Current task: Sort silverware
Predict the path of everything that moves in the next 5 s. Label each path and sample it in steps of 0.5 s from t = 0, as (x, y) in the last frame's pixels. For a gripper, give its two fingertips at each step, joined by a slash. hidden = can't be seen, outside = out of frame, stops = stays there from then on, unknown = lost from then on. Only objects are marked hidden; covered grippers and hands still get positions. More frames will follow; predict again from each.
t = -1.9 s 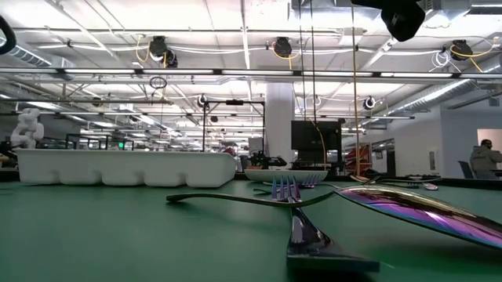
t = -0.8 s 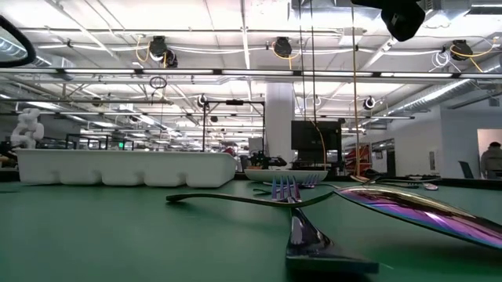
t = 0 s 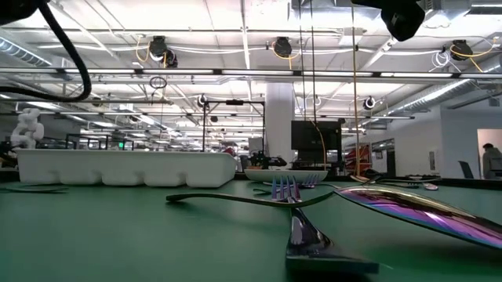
iridescent table knife: (24, 190) (12, 187) (43, 141) (72, 113) (98, 117) (115, 136) hidden hidden hidden hidden hidden
robot's left gripper: outside outside outside (13, 115)/(16, 112) (102, 120)/(107, 118) (110, 141)/(115, 141) (111, 160)/(116, 160) (108, 160)/(114, 159) (109, 160)/(115, 160) (102, 158)/(121, 156) (117, 151)/(130, 146)

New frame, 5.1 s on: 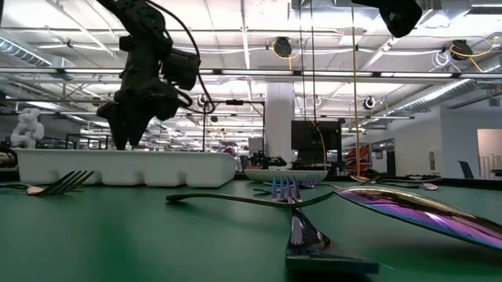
robot's left gripper: (119, 149)/(131, 145) (169, 114)/(177, 107) (245, 67)/(248, 55) (264, 83)/(268, 73) (264, 68)/(267, 55) stops
robot's right gripper: outside outside/(356, 12) (381, 93)/(387, 102) (382, 135)/(396, 139) (380, 161)/(393, 161) (382, 175)/(395, 175) (389, 184)/(401, 182) (392, 177)/(406, 176) (397, 186)/(411, 185) (393, 187)/(408, 188) (400, 190)/(416, 192)

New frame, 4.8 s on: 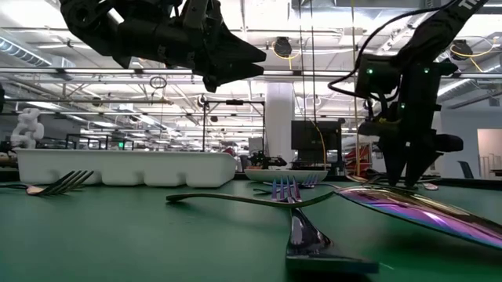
iridescent table knife: (395, 187) (399, 189) (398, 188) (397, 188) (397, 188) (397, 188) (397, 188) (397, 188) (399, 189) (421, 193) (445, 197)
robot's right gripper: (396, 189)/(411, 190) (411, 192)/(427, 194) (400, 165)/(415, 169) (391, 170)/(405, 171) (388, 177)/(403, 178) (392, 177)/(399, 177) (398, 177)/(399, 177) (403, 183)/(403, 183) (405, 188)/(405, 188) (421, 191)/(421, 191) (462, 181)/(462, 181)

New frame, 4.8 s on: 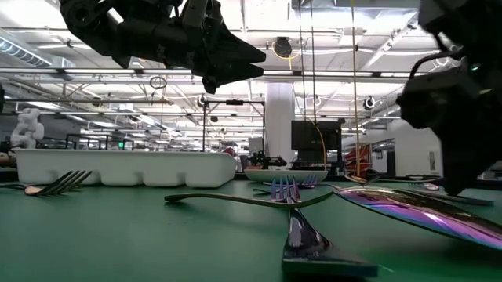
iridescent table knife: (442, 197) (448, 197) (453, 198) (453, 198) (453, 198) (453, 202) (452, 203) (452, 203) (452, 203) (439, 207) (429, 208)
robot's left gripper: (264, 70)/(265, 57) (264, 70)/(266, 57) (264, 70)/(266, 56) (264, 70)/(266, 57) (263, 73)/(265, 59) (263, 73)/(265, 59) (263, 73)/(265, 60) (263, 73)/(265, 60) (263, 73)/(265, 60) (263, 73)/(265, 60) (270, 54)/(269, 38)
robot's right gripper: (452, 193)/(452, 193) (438, 149)/(438, 149) (437, 172)/(437, 172) (429, 186)/(429, 186) (429, 192)/(429, 192) (420, 193)/(420, 193) (422, 173)/(422, 173) (433, 180)/(433, 180) (448, 188)/(448, 188) (431, 202)/(431, 202) (391, 133)/(391, 133)

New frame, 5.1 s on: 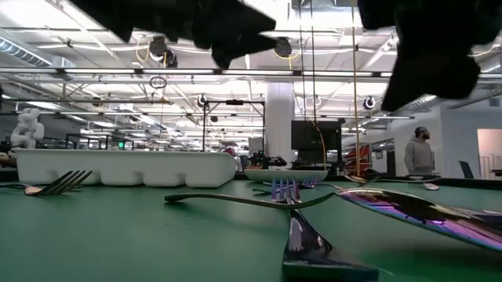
iridescent table knife: (428, 208) (428, 208) (428, 208) (428, 208) (428, 208) (424, 208) (421, 208) (418, 208) stops
robot's left gripper: (278, 41)/(276, 25) (355, 108)/(345, 112) (417, 154)/(399, 169) (435, 155)/(412, 170) (413, 198)/(387, 213) (384, 209)/(361, 218) (367, 191)/(342, 196) (393, 176)/(370, 183) (381, 189)/(358, 195) (371, 195)/(347, 200) (369, 209)/(346, 214)
robot's right gripper: (385, 106)/(385, 106) (420, 54)/(420, 54) (428, 71)/(428, 71) (461, 85)/(461, 85) stops

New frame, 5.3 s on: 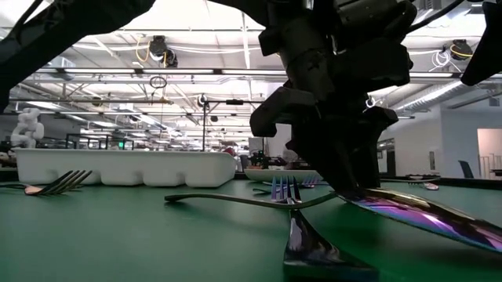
iridescent table knife: (416, 208) (399, 204) (385, 200) (382, 200) (377, 199) stops
robot's left gripper: (368, 211)/(345, 216) (364, 205)/(354, 207) (365, 204)/(358, 206) (365, 204)/(358, 206) (365, 196)/(357, 198) (369, 192)/(362, 194) (388, 187)/(378, 191) (385, 198)/(369, 204) (370, 201)/(361, 203) (369, 215)/(362, 218) (375, 211)/(373, 212)

